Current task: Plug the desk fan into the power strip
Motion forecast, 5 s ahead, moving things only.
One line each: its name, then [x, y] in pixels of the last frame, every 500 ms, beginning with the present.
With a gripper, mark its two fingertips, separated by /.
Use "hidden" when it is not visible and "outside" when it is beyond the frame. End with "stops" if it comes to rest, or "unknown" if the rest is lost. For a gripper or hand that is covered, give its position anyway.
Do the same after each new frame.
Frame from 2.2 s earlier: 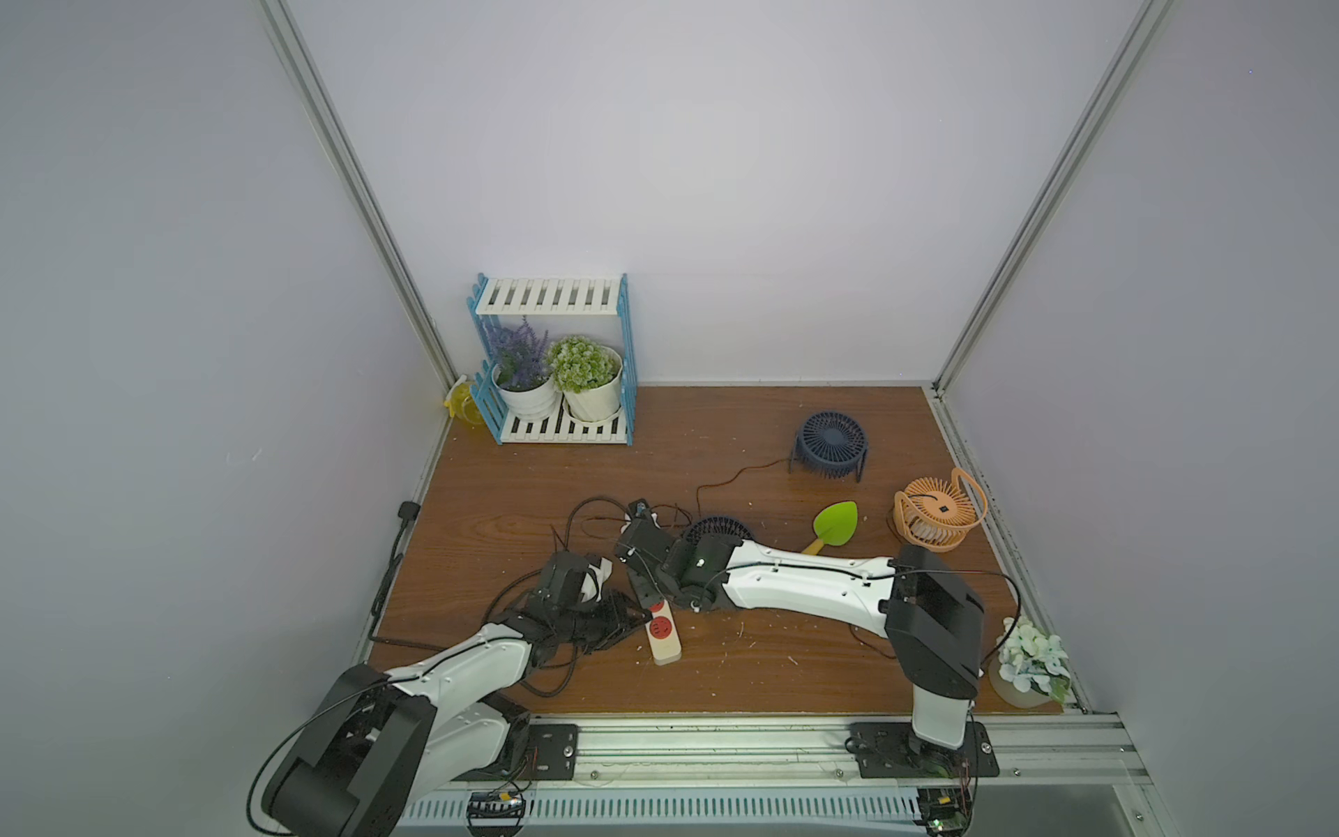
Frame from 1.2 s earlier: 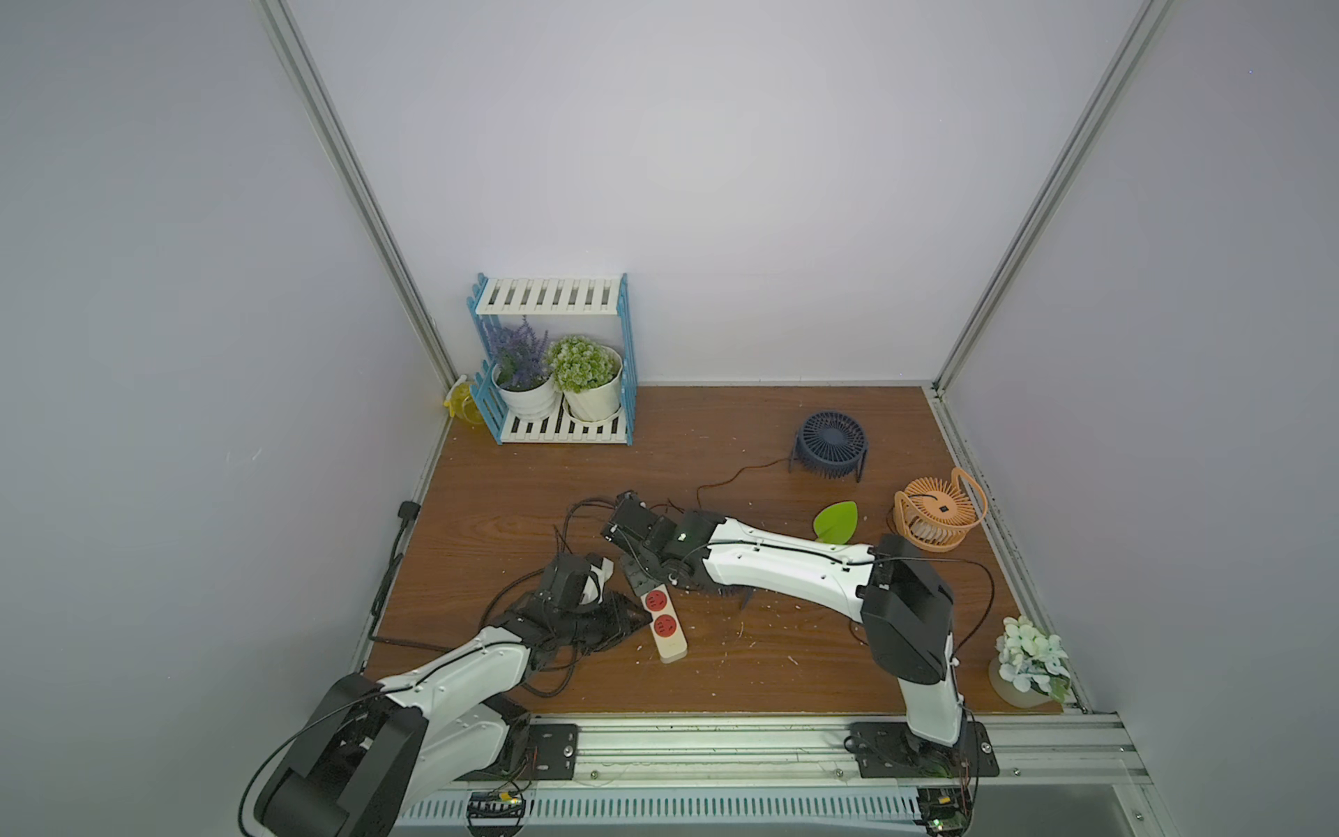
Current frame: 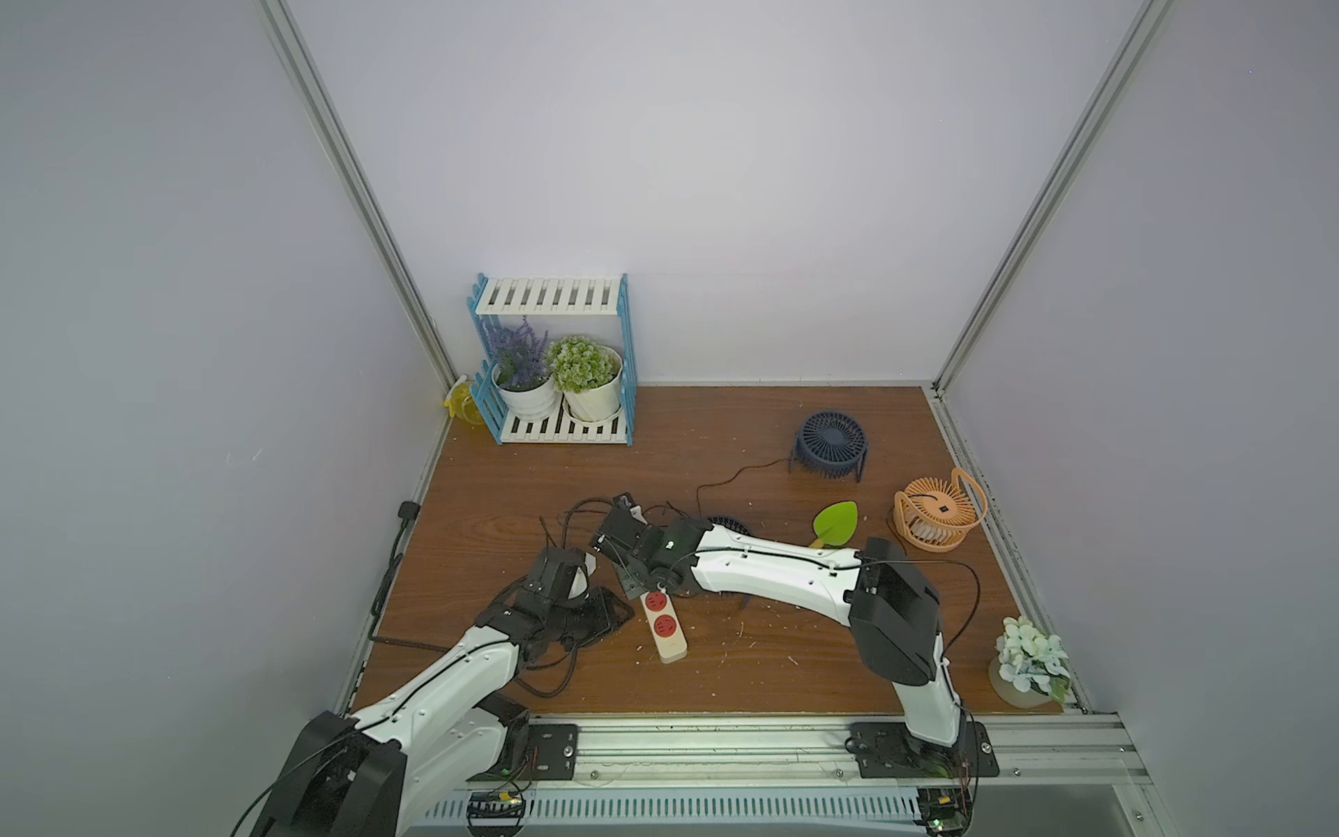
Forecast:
robot's left gripper: [621, 619]/[633, 612] [622, 617]/[634, 610] [622, 614]/[634, 607] [622, 612]/[634, 606] [619, 615]/[631, 608] [617, 614]/[629, 607] [619, 609]/[630, 602] [619, 609]/[630, 602] [615, 610]/[627, 603] [610, 612]/[625, 604] [605, 587]/[632, 580]
robot's right gripper: [641, 574]/[651, 569] [645, 576]/[654, 573] [646, 581]/[655, 576] [645, 580]/[654, 576] [645, 581]/[654, 577] [644, 583]/[653, 578] [643, 583]/[653, 579] [645, 584]/[654, 579] [644, 582]/[654, 578] [643, 602]/[674, 584] [717, 552]/[764, 539]

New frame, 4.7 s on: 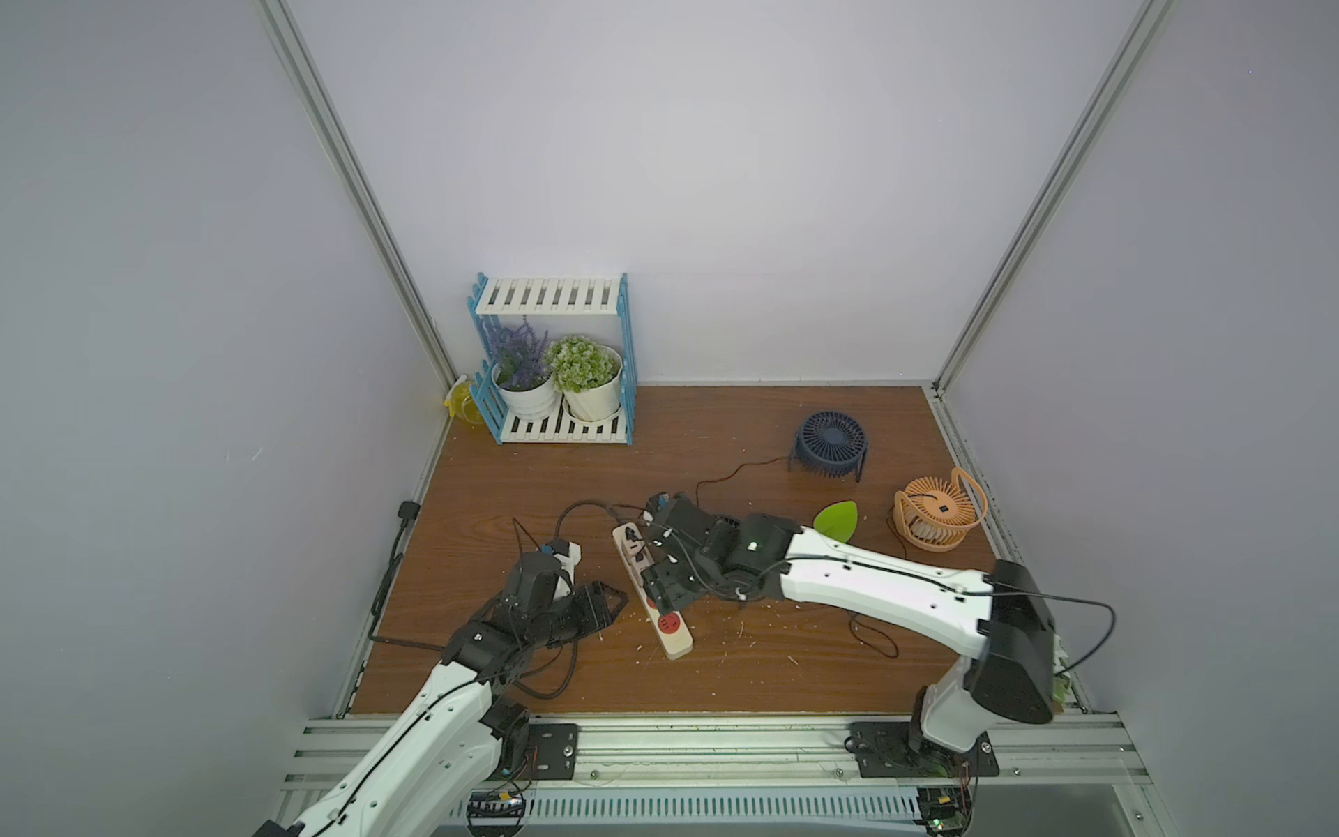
teal plug adapter: hidden [885, 592] hidden hidden hidden [795, 540] [754, 556] [740, 573] [727, 556] [721, 553] [713, 550]
robot's left gripper: [606, 608]/[626, 598] [607, 575]/[636, 570] [609, 572]/[638, 568] [609, 573]/[639, 569] [611, 571]/[641, 567] [645, 540]/[678, 552] [699, 516]/[734, 553] [697, 525]/[729, 567] [682, 535]/[716, 576] [708, 542]/[730, 578] [714, 547]/[730, 575]
robot's right gripper: [653, 593]/[694, 571] [788, 547]/[836, 552] [849, 571]/[891, 592] [841, 595]/[861, 607] [841, 600]/[841, 600] [812, 546]/[812, 546] [761, 564]/[761, 564] [737, 563]/[737, 563] [734, 560]/[734, 560] [727, 556]/[727, 556] [723, 556]/[723, 556]

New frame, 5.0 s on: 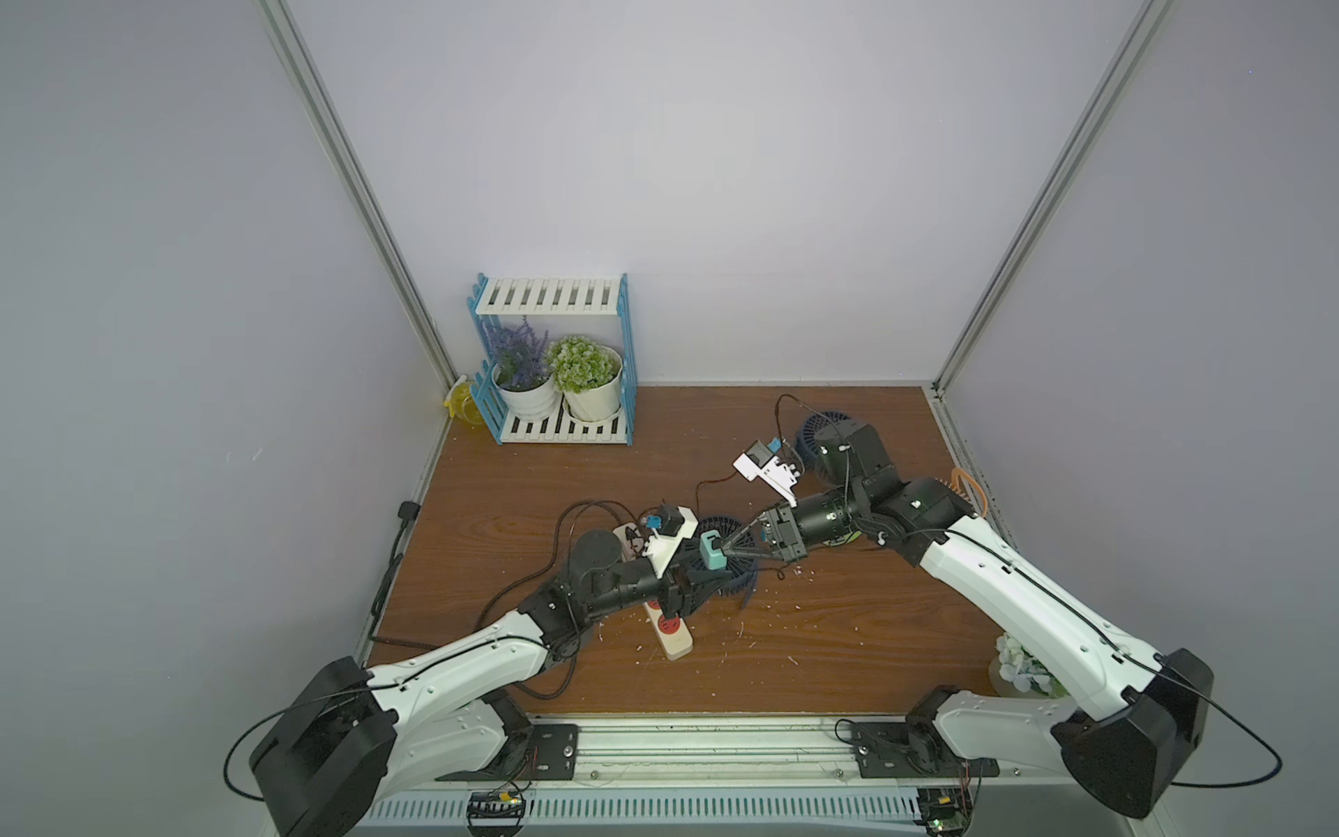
teal plug adapter: [713, 550] [708, 547] [689, 542] [683, 544] [686, 550] [683, 580] [680, 609] [662, 613] [665, 613] [671, 609] [681, 605]
robot's left gripper: [714, 547]/[730, 576] [717, 546]/[728, 566] [689, 539]/[704, 557] [687, 542]/[703, 559] [688, 545]/[703, 561] [666, 537]/[698, 560] [617, 584]/[647, 582] [629, 618]/[650, 610] [638, 619]/[653, 611] [643, 624]/[657, 616] [664, 617]/[674, 612]
robot's right gripper: [724, 556]/[724, 556] [723, 557]/[723, 557] [727, 562]/[750, 557] [690, 559]/[713, 550] [683, 557]/[699, 551] [693, 553]/[701, 550] [687, 613]/[694, 608] [664, 622]/[671, 616] [668, 620]/[676, 615] [670, 618]/[678, 613] [688, 609]/[696, 605]

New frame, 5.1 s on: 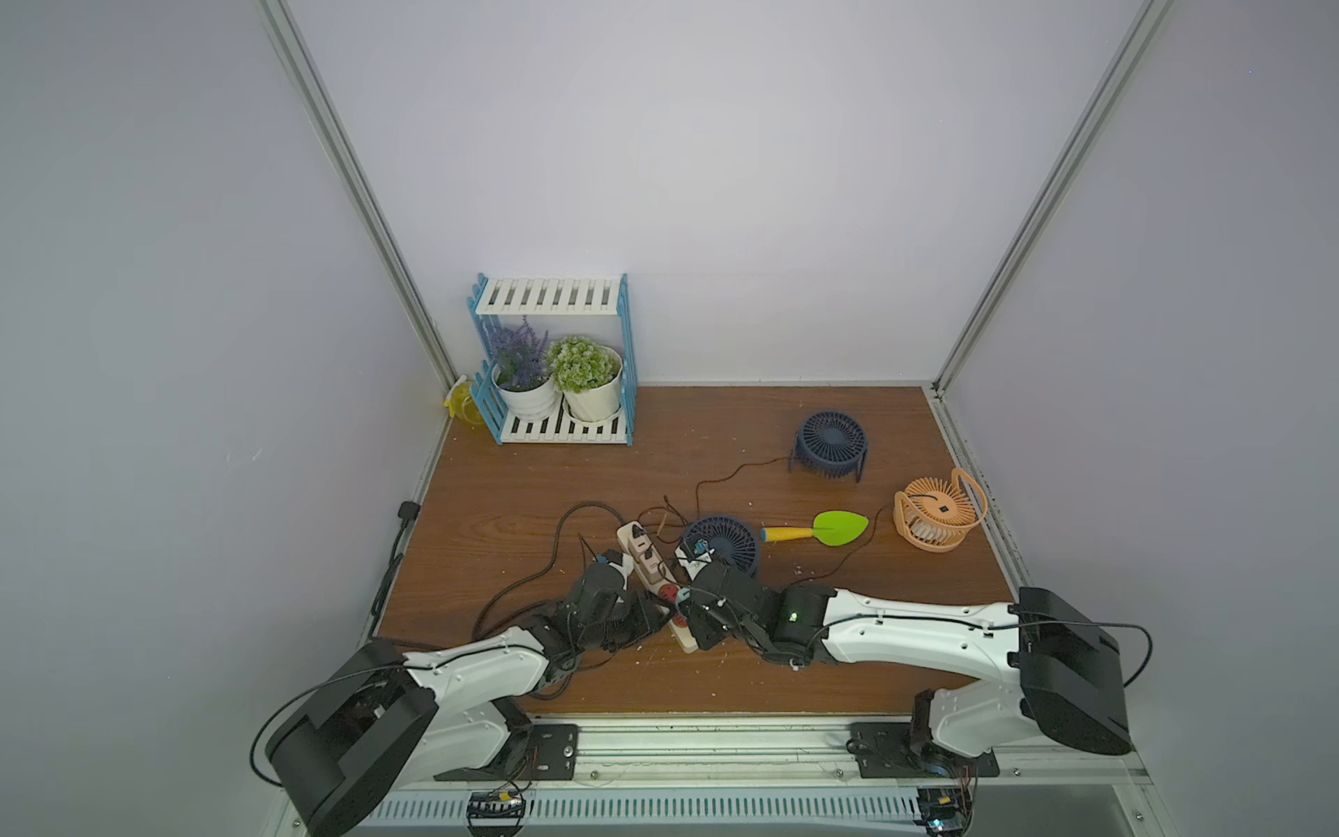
robot's left gripper: [663, 617]/[675, 610] [657, 617]/[667, 611] [657, 616]/[667, 610] [658, 614]/[666, 610] [659, 613]/[666, 609] [656, 610]/[666, 605] [650, 600]/[663, 593] stops

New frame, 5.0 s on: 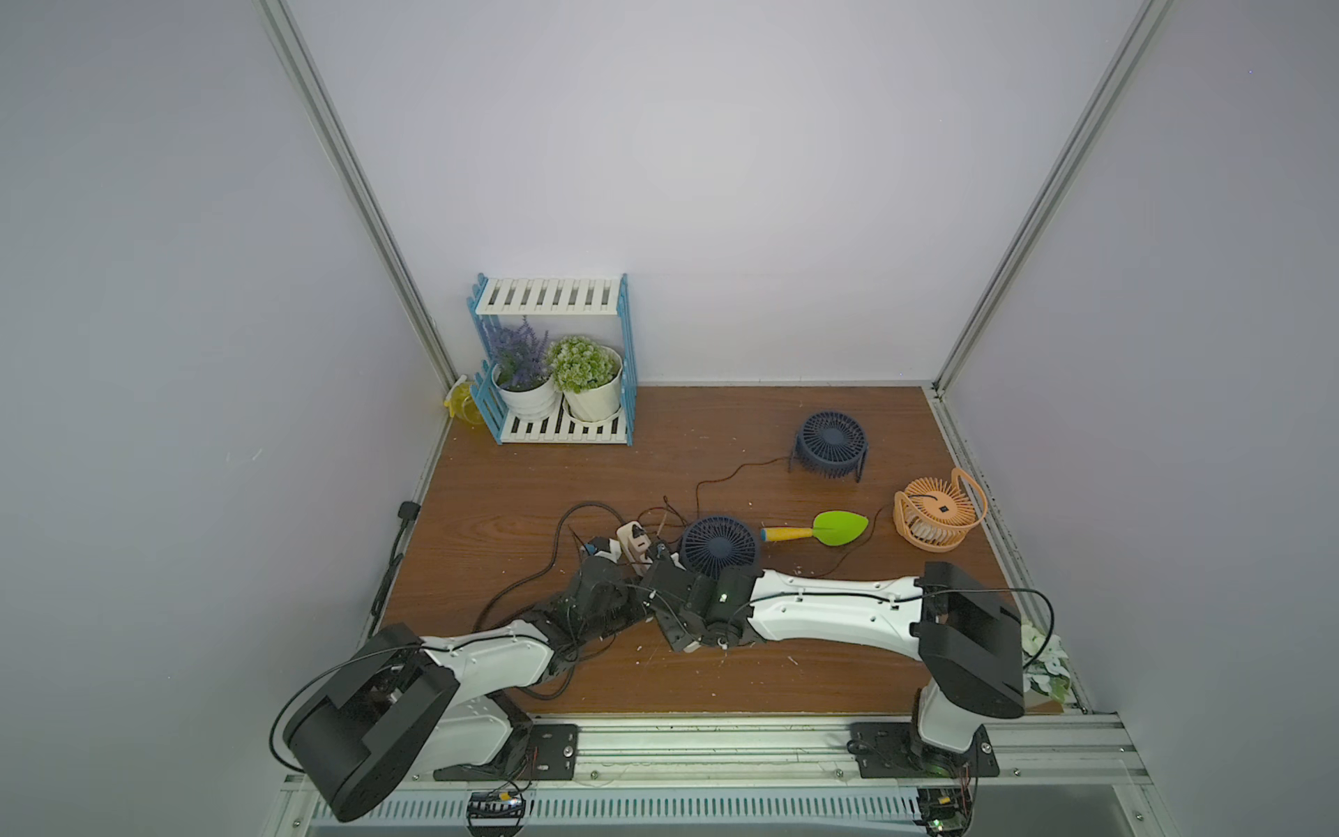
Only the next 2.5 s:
robot's left gripper: [652, 595]/[663, 589] [647, 599]/[667, 590] [612, 568]/[656, 565] [525, 495]/[577, 484] [519, 519]/[568, 516] [526, 510]/[574, 508]
robot's right gripper: [679, 620]/[688, 615] [669, 615]/[708, 590] [760, 524]/[812, 511] [846, 494]/[898, 501] [845, 506]/[896, 508] [836, 499]/[886, 495]

